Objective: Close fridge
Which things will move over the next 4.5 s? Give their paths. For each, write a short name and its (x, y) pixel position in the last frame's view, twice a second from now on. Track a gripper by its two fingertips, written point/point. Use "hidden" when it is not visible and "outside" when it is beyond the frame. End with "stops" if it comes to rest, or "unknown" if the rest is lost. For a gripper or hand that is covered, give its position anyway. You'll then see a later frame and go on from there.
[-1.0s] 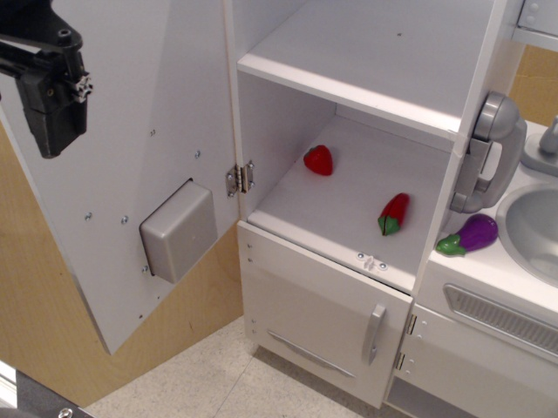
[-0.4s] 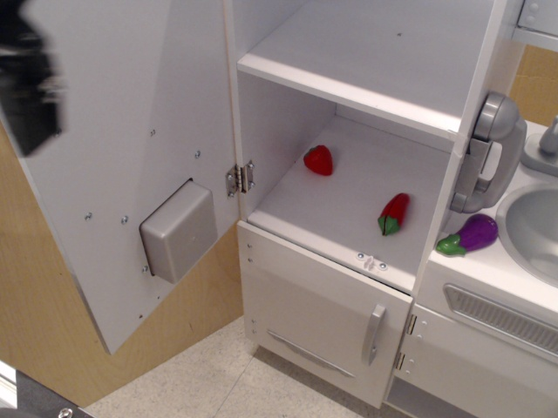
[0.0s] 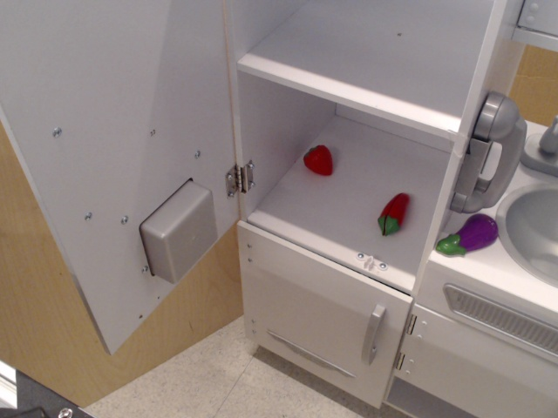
white fridge door: (135, 131) (140, 133) (144, 136) (160, 140) (218, 152) (287, 150) (317, 141) (335, 134) (347, 127) (353, 120)
black robot gripper: outside outside outside (15, 91)/(32, 116) (92, 87)/(157, 113) (173, 59)/(239, 76) (211, 46)/(276, 58) (233, 31)/(297, 40) (241, 30)/(303, 38) (246, 30)/(308, 36)

